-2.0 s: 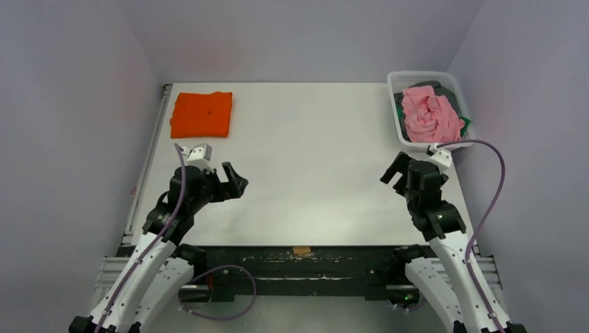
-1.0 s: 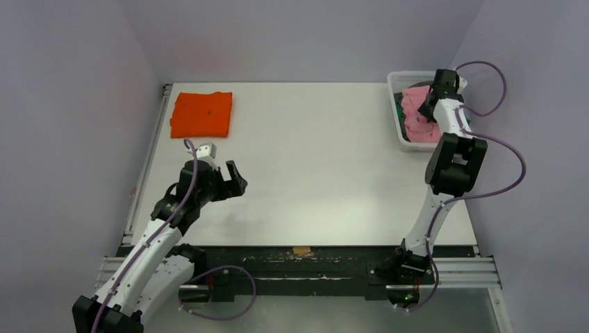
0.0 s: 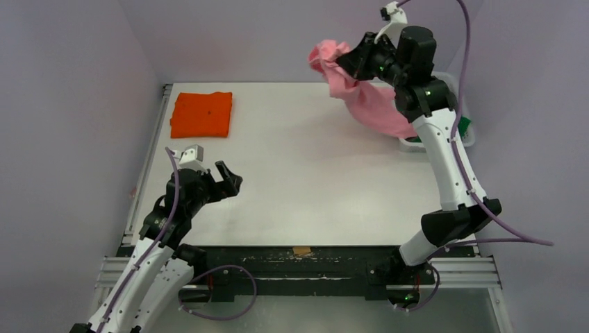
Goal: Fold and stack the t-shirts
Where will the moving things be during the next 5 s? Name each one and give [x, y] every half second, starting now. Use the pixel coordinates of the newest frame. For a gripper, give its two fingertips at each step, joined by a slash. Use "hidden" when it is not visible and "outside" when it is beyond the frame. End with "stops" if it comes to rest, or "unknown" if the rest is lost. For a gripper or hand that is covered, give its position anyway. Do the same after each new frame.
pink t-shirt: [366, 95] [286, 142] [310, 187] [310, 188] [310, 188] [311, 187] [307, 184] [296, 177] [293, 206] [295, 176] [311, 165]
robot's left gripper: [216, 184]/[240, 178] [208, 193]/[232, 184] [217, 201]/[240, 191] [240, 186]/[262, 178] [252, 179]/[268, 174] [265, 171]/[265, 171] [249, 152]/[249, 152] [184, 148]/[184, 148] [139, 158]/[139, 158] [186, 126]/[186, 126] [192, 131]/[192, 131]
robot's right gripper: [343, 60]/[343, 60] [317, 95]/[317, 95] [363, 166]/[383, 174] [348, 155]/[369, 156] [328, 156]/[341, 153] [332, 154]/[332, 154] [351, 133]/[351, 133] [395, 117]/[395, 117] [442, 119]/[442, 119] [417, 136]/[417, 136] [409, 151]/[409, 151]

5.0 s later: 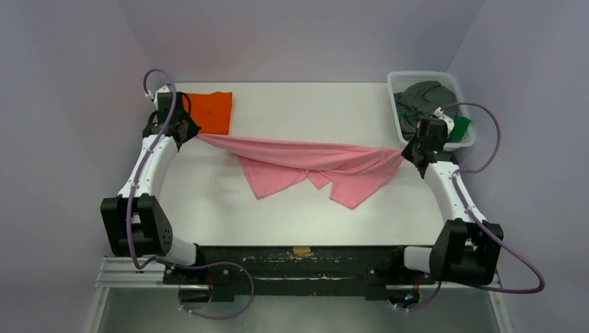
pink t-shirt: [311, 166] [303, 159] [307, 198] [290, 194] [302, 189] [302, 189] [307, 175] [306, 167] stops
robot's left gripper: [192, 132]/[192, 132] [150, 113]/[150, 113] [108, 134]/[108, 134] [181, 132]/[196, 122] [214, 150]/[238, 140] [245, 205]/[268, 200] [254, 169]/[276, 161] [235, 182]/[260, 175] [231, 207]/[246, 201] [242, 197]/[243, 196] [243, 193]/[243, 193]
robot's right gripper: [409, 152]/[409, 152] [442, 116]/[442, 116] [468, 126]/[468, 126] [391, 156]/[404, 162] [395, 143]/[417, 157] [352, 184]/[373, 193] [345, 159]/[366, 168] [363, 155]/[385, 167] [367, 173]/[389, 185] [366, 174]/[388, 186] [375, 182]/[397, 195]

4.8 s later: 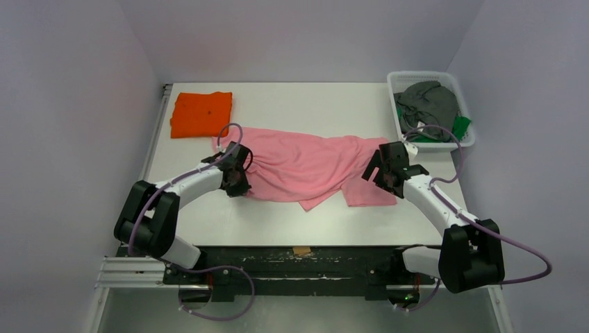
pink t-shirt: [306, 166] [306, 166] [306, 166] [308, 166] [312, 160] [302, 197] [303, 204] [308, 197] [305, 188] [304, 183] [304, 183]
robot's left gripper: [245, 194]/[245, 194] [242, 192]/[242, 192] [241, 191]/[241, 191] [238, 182]/[238, 182] [194, 143]/[194, 143] [118, 159]/[118, 159] [164, 134]/[164, 134] [212, 138]/[212, 138] [223, 122]/[223, 122] [216, 113]/[238, 104] [238, 159]/[261, 152]
robot's right gripper: [368, 176]/[391, 189] [380, 193]/[397, 204] [386, 195]/[391, 198] [386, 181]/[386, 181] [426, 125]/[426, 125] [512, 110]/[512, 110] [472, 86]/[472, 86] [402, 109]/[402, 109] [381, 106]/[381, 106] [361, 99]/[381, 106] [341, 121]/[359, 129]

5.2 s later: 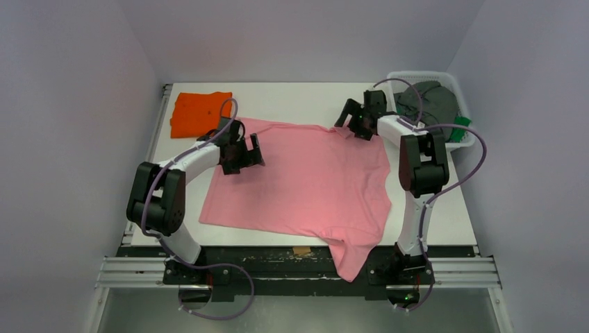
pink t-shirt: [304, 183] [304, 181] [306, 174] stops
robot's left gripper: [241, 171]/[263, 164] [240, 174]/[262, 166] [240, 173]/[262, 166] [234, 170]/[257, 163] [232, 182]/[255, 174] [231, 181]/[254, 172] [228, 181]/[251, 172] [228, 177]/[251, 168] [228, 177]/[251, 168] [233, 166]/[256, 158] [248, 149]/[269, 140]
robot's right gripper: [336, 125]/[353, 134] [329, 113]/[345, 122] [321, 90]/[336, 98] [334, 90]/[354, 97] [329, 191]/[351, 194] [321, 217]/[343, 216] [304, 252]/[322, 245] [309, 222]/[330, 217] [305, 239]/[325, 231] [317, 205]/[341, 202] [326, 149]/[348, 153]

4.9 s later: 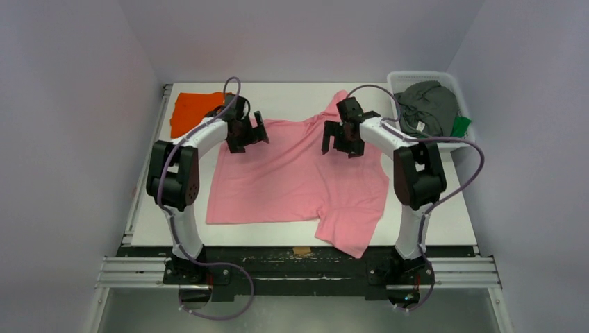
pink t-shirt: [306, 171] [308, 168] [316, 156] [317, 155] [317, 155] [317, 154] [317, 154] [317, 154] [317, 154] [317, 154] [315, 169]
robot's left gripper: [246, 150]/[268, 141] [264, 135]/[282, 123] [275, 119]/[289, 104] [254, 134]/[273, 122] [226, 213]/[246, 205] [235, 215]/[241, 213] [238, 210]/[238, 210] [227, 206]/[227, 206] [228, 207]/[228, 207] [228, 208]/[228, 208] [221, 223]/[221, 223]
robot's right gripper: [325, 152]/[347, 156] [338, 127]/[357, 135] [346, 109]/[361, 120] [347, 121]/[369, 129] [355, 166]/[379, 172] [357, 166]/[381, 172] [362, 175]/[386, 181] [362, 225]/[384, 227] [358, 224]/[376, 226] [367, 226]/[367, 226] [380, 240]/[380, 240]

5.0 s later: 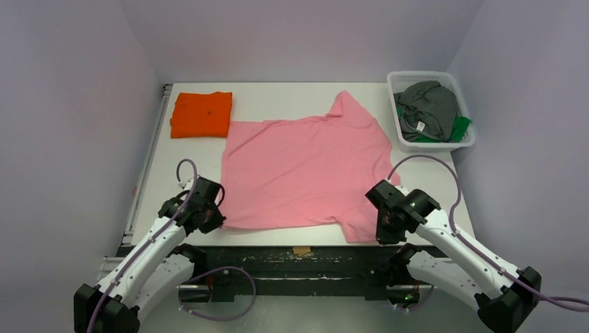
pink t-shirt: [315, 171] [314, 173] [313, 163] [314, 158] [314, 157] [314, 157] [314, 158] [317, 164] [325, 187] [327, 194] [327, 194]
robot's left gripper: [221, 224]/[221, 224] [224, 224]/[224, 224] [227, 194]/[227, 194] [220, 182]/[220, 182] [216, 177]/[229, 168] [214, 172]/[236, 158] [251, 169]/[271, 158] [262, 182]/[282, 172] [267, 210]/[289, 201] [257, 204]/[281, 196] [237, 151]/[259, 141]
robot's right gripper: [381, 242]/[381, 242] [376, 240]/[376, 240] [368, 185]/[368, 185] [367, 161]/[367, 161] [362, 145]/[363, 145] [350, 145]/[370, 154] [336, 160]/[354, 168] [343, 172]/[361, 181] [355, 195]/[375, 206] [363, 189]/[385, 200] [363, 181]/[386, 191]

